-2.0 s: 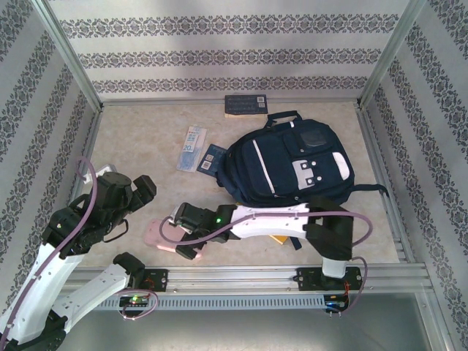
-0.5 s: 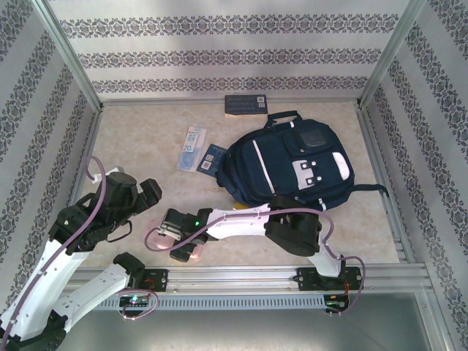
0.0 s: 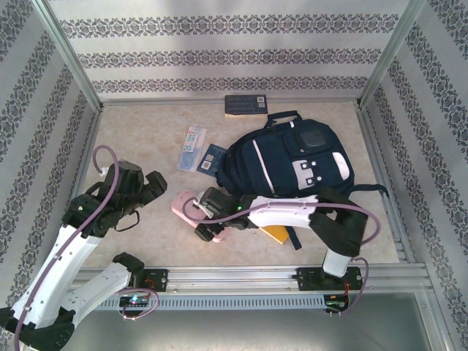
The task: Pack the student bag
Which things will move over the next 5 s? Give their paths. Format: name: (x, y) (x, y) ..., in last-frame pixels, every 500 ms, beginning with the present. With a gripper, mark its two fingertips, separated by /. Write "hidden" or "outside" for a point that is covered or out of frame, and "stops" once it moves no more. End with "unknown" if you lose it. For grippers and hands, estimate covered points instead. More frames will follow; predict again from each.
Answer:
pink pencil case: (199, 215) (200, 195) (203, 196) (205, 195) (201, 193) (192, 190) (187, 187) (187, 186) (189, 185) (200, 174) (217, 157)
robot's left gripper: (134, 198)/(160, 182) (167, 194)/(186, 182) (191, 192)/(199, 184) (194, 195)/(199, 190) (192, 194)/(196, 191) (175, 189)/(181, 187) (173, 187)/(179, 184) (173, 185)/(180, 183) (175, 184)/(182, 182) (178, 182)/(184, 179) (193, 158)/(198, 154)
robot's right gripper: (201, 230)/(216, 213) (209, 216)/(220, 194) (221, 217)/(227, 192) (218, 215)/(223, 191) (220, 215)/(227, 188) (242, 170)/(264, 157) (255, 163)/(275, 163) (254, 161)/(265, 163) (252, 164)/(257, 165) (261, 158)/(261, 158) (276, 140)/(276, 141)

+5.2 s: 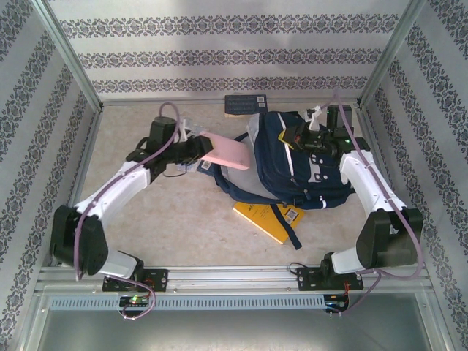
pink pencil case: (224, 150) (258, 154) hidden hidden hidden hidden hidden hidden hidden hidden hidden
navy backpack: (288, 162) (288, 161) (290, 161) (291, 164) (293, 166) (295, 169) (293, 172) (292, 174) stops
clear pack of blue pen refills: (192, 148) (192, 148) (192, 148) (192, 148) (192, 148) (192, 148) (188, 153) (185, 158) (182, 164) (182, 175) (182, 181)
robot's left gripper: (209, 150)/(214, 147) (250, 153)/(255, 150) (277, 162)/(288, 155) (255, 145)/(270, 139) (217, 131)/(234, 126) (189, 136)/(207, 128) (183, 140)/(202, 138) (184, 148)/(199, 148) (178, 170)/(190, 170) (168, 194)/(183, 190) (171, 196)/(180, 188)
robot's right gripper: (279, 138)/(279, 138) (280, 130)/(280, 131) (283, 127)/(283, 128) (301, 120)/(301, 120) (313, 117)/(313, 117) (285, 134)/(285, 134) (272, 147)/(275, 147) (260, 148)/(273, 146) (231, 153)/(243, 151) (209, 151)/(219, 152) (185, 140)/(196, 141)

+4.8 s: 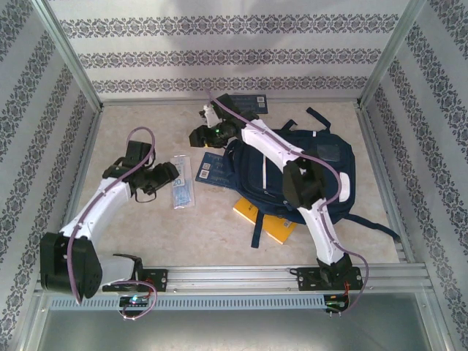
clear pack of blue pen refills: (182, 181) (182, 181) (182, 181) (183, 182) (181, 183) (192, 177) (210, 164) (228, 145) (232, 124) (226, 122) (233, 121)
robot's left gripper: (162, 184)/(176, 175) (177, 202)/(183, 195) (175, 203)/(182, 197) (174, 203)/(181, 197) (167, 202)/(177, 194) (156, 179)/(174, 171) (166, 166)/(185, 167) (178, 166)/(193, 160) (203, 166)/(209, 151) (229, 152)/(228, 137) (238, 141)/(234, 127)
robot's right gripper: (193, 144)/(203, 145) (184, 145)/(197, 147) (175, 146)/(186, 148) (180, 153)/(185, 154) (189, 155)/(190, 155) (197, 149)/(197, 149) (211, 130)/(211, 130) (233, 115)/(233, 115) (236, 96)/(236, 96) (226, 92)/(226, 92) (236, 92)/(236, 93)

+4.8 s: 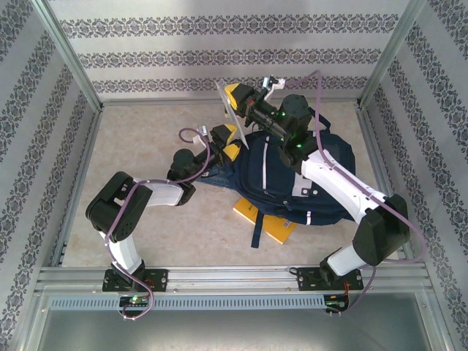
clear pack of blue pen refills: (233, 116) (233, 128) (233, 141) (233, 152) (233, 158) (239, 159) (241, 159) (242, 153) (248, 143) (254, 136) (254, 136)
robot's left gripper: (239, 143)/(235, 128) (236, 142)/(233, 130) (222, 133)/(237, 139) (216, 140)/(234, 158) (231, 148)/(238, 164) (238, 159)/(238, 159) (238, 158)/(238, 158) (239, 156)/(240, 159) (232, 152)/(236, 152) (231, 144)/(231, 141) (240, 150)/(240, 146)
robot's right gripper: (227, 88)/(227, 89) (251, 94)/(251, 94) (244, 105)/(245, 106) (236, 126)/(236, 126) (239, 130)/(239, 130) (247, 121)/(247, 122) (248, 128)/(251, 128) (241, 137)/(241, 137) (261, 119)/(261, 119) (274, 119)/(274, 119) (272, 119)/(272, 120)

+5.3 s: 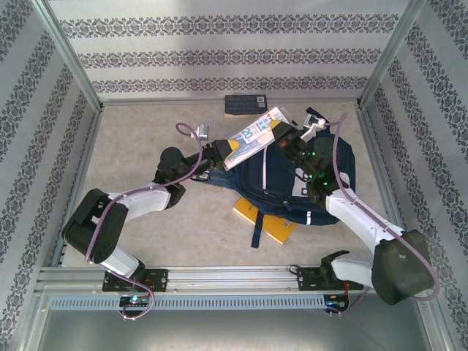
navy backpack: (290, 176) (290, 176) (290, 176) (290, 176) (290, 176) (290, 176) (290, 175) (287, 172) (285, 168) (287, 164) (296, 161)
clear pack of blue pen refills: (254, 138) (250, 137) (229, 134) (204, 156) (203, 160) (203, 160) (205, 160) (215, 160) (225, 160) (230, 159) hidden
robot's left gripper: (238, 147)/(239, 144) (239, 147)/(239, 146) (211, 144)/(212, 144) (191, 164)/(192, 164) (190, 168)/(192, 168) (189, 168)/(191, 168) (190, 168)/(192, 168) (194, 171)/(196, 171) (200, 160)/(202, 160) (228, 165)/(229, 165) (269, 165)/(271, 164)
robot's right gripper: (272, 123)/(273, 124) (274, 123)/(274, 123) (272, 136)/(282, 144) (257, 152)/(266, 156) (257, 155)/(265, 158) (261, 156)/(269, 160) (257, 162)/(257, 162) (263, 146)/(263, 146) (281, 136)/(281, 136) (280, 134)/(280, 134) (280, 131)/(280, 132)

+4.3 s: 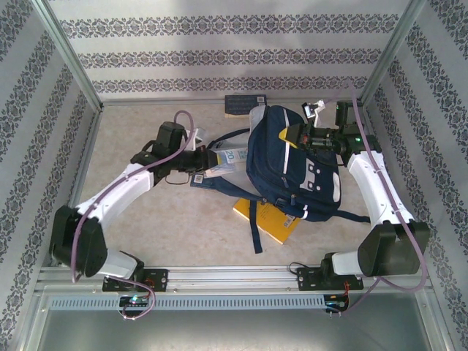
navy backpack: (284, 165) (292, 162) (301, 159) (310, 156) (318, 159) (311, 171) stops
yellow book: (268, 212) (268, 212) (268, 212) (268, 212) (268, 212) (268, 212) (268, 212) (268, 212) (268, 212) (256, 213) (237, 215)
robot's left gripper: (219, 162)/(220, 162) (256, 164)/(257, 163) (265, 168)/(276, 162) (229, 143)/(242, 138) (216, 154)/(230, 152) (213, 163)/(227, 160) (211, 188)/(226, 185) (233, 194)/(248, 194) (242, 194)/(257, 195) (234, 204)/(247, 205) (205, 216)/(221, 216)
robot's right gripper: (280, 136)/(280, 136) (280, 132)/(280, 132) (282, 134)/(283, 134) (321, 122)/(321, 122) (329, 117)/(329, 118) (296, 131)/(306, 137) (276, 200)/(287, 202) (288, 223)/(300, 227) (284, 223)/(295, 228) (280, 222)/(288, 226) (252, 219)/(260, 222)

